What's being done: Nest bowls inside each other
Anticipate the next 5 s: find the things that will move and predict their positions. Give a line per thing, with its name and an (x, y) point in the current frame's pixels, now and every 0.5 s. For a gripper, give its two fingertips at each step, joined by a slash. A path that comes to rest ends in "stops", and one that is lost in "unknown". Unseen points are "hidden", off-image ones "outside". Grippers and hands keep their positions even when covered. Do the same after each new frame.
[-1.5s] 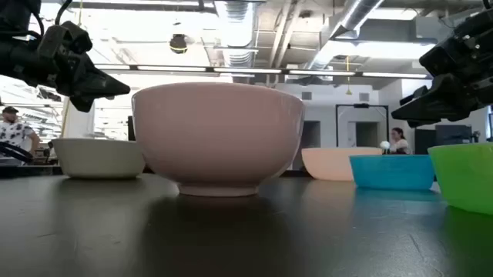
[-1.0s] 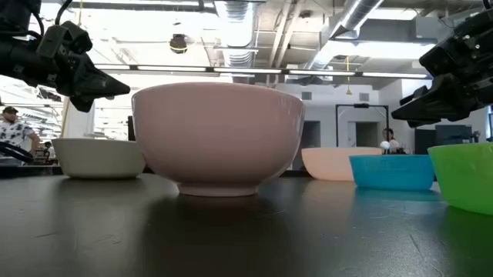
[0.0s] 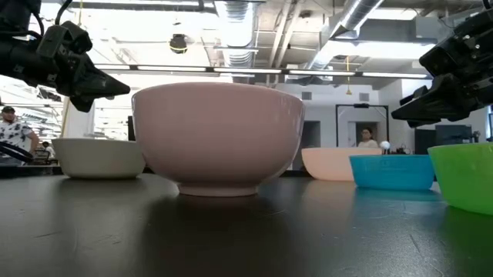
peach plastic bowl: (342, 164) (342, 164) (342, 164) (342, 164) (342, 164) (342, 164) (342, 164) (344, 160) (310, 96) hidden hidden
left gripper: (129, 90)/(125, 89) (131, 85)/(126, 85) (132, 81)/(128, 80) (138, 64)/(134, 63) (150, 65)/(144, 67) (157, 71)/(151, 76) (159, 72)/(152, 78) (159, 72)/(152, 79) stops
right gripper: (391, 115)/(397, 114) (389, 114)/(394, 113) (386, 113)/(392, 112) (366, 84)/(371, 83) (349, 90)/(356, 90) (351, 127)/(362, 129) (360, 156)/(369, 157) (364, 155)/(369, 156) (334, 94)/(339, 95) (307, 88)/(312, 90) (283, 101)/(289, 102)

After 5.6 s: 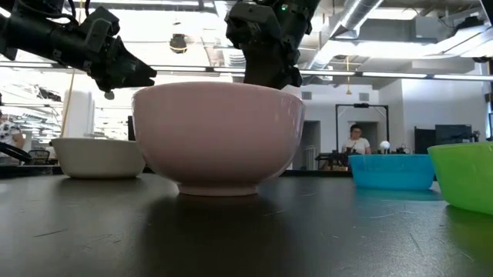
light blue bowl: hidden hidden hidden hidden hidden hidden hidden hidden hidden (220, 26) (204, 33)
right gripper: (254, 115)/(260, 116) (228, 69)/(260, 69) (226, 67)/(259, 69) (242, 97)/(256, 99) (246, 97)/(257, 100) (246, 103)/(260, 108) (248, 128)/(262, 132) (249, 138)/(258, 141) (246, 115)/(253, 118) (254, 42)/(260, 45) (248, 49)/(254, 50)

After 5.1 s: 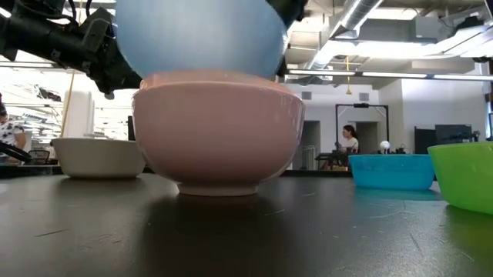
light blue bowl: (201, 34) (207, 65) (216, 89) (218, 122) (218, 120) (218, 112) (219, 109) (219, 109) (219, 101) stops
right gripper: (246, 50)/(253, 52) (246, 72)/(252, 74) (248, 86)/(254, 88) (242, 93)/(264, 93) (232, 70)/(268, 67) (247, 98)/(254, 99) (207, 76)/(217, 78) (177, 66)/(187, 68) (176, 68)/(185, 69) (213, 40)/(220, 40) (246, 51)/(252, 53)

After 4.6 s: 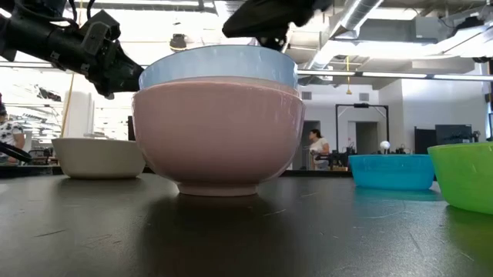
beige shallow bowl: (99, 158) (99, 158) (99, 158) (99, 158) (99, 154) (99, 148) (94, 158) (94, 158) (94, 158) (128, 106) (182, 42)
left gripper: (155, 78)/(151, 88) (155, 78)/(151, 88) (154, 87)/(148, 96) (153, 95)/(145, 104) (139, 118)/(137, 123) (116, 149)/(127, 148) (118, 146)/(129, 143) (108, 142)/(109, 136) (101, 156)/(103, 151) (128, 100)/(132, 96) (178, 33)/(183, 28)
right gripper: (223, 32)/(230, 32) (251, 55)/(258, 58) (243, 39)/(249, 41) (234, 23)/(240, 24) (246, 36)/(251, 38) (270, 68)/(276, 71) (267, 66)/(273, 69) (265, 65)/(271, 68) (269, 71)/(275, 74) (283, 66)/(288, 68) (296, 58)/(301, 60)

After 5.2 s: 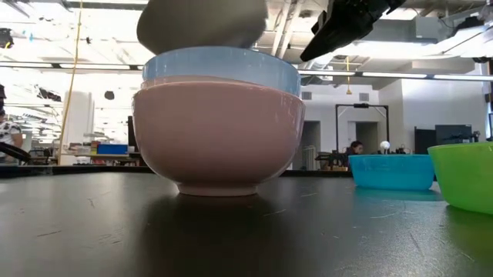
beige shallow bowl: (203, 23) (210, 30) hidden (215, 78) stops
orange waffle-pattern bowl: hidden hidden hidden hidden hidden hidden hidden hidden hidden (68, 11) (190, 27)
left gripper: (198, 14)/(203, 9) (206, 20)/(212, 16) (215, 57)/(224, 53) (216, 62)/(235, 56) (171, 54)/(197, 47) (104, 75)/(134, 60) (43, 91)/(78, 76) (43, 98)/(67, 87) (57, 43)/(73, 36) (102, 15)/(113, 11) (194, 28)/(202, 22)
right gripper: (300, 58)/(305, 60) (308, 61)/(312, 63) (310, 61)/(314, 64) (305, 57)/(310, 60) (304, 54)/(308, 57) (330, 48)/(335, 52) (324, 26)/(329, 29) (314, 35)/(320, 40) (315, 42)/(321, 46) (317, 45)/(323, 50) (321, 45)/(326, 50)

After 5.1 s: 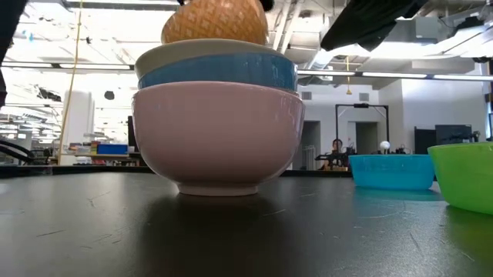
orange waffle-pattern bowl: (215, 31) (222, 55) hidden hidden hidden hidden hidden hidden hidden hidden hidden
green plastic bowl: (487, 178) (487, 178) (487, 178) (487, 178) (487, 178) (487, 178) (487, 178) (487, 178) (479, 157) (419, 67) (267, 32)
left gripper: (212, 31)/(220, 25) (216, 70)/(224, 64) (215, 85)/(227, 80) (205, 74)/(225, 69) (176, 42)/(189, 35) (148, 22)/(157, 10) (128, 53)/(143, 24) (119, 64)/(132, 23) stops
right gripper: (321, 45)/(327, 50) (337, 48)/(342, 53) (337, 48)/(342, 52) (340, 49)/(348, 53) (355, 58)/(379, 57) (380, 70)/(413, 64) (442, 90)/(458, 87) (480, 137)/(491, 132) (486, 151)/(489, 146) (440, 57)/(448, 53) (293, 33)/(299, 30)

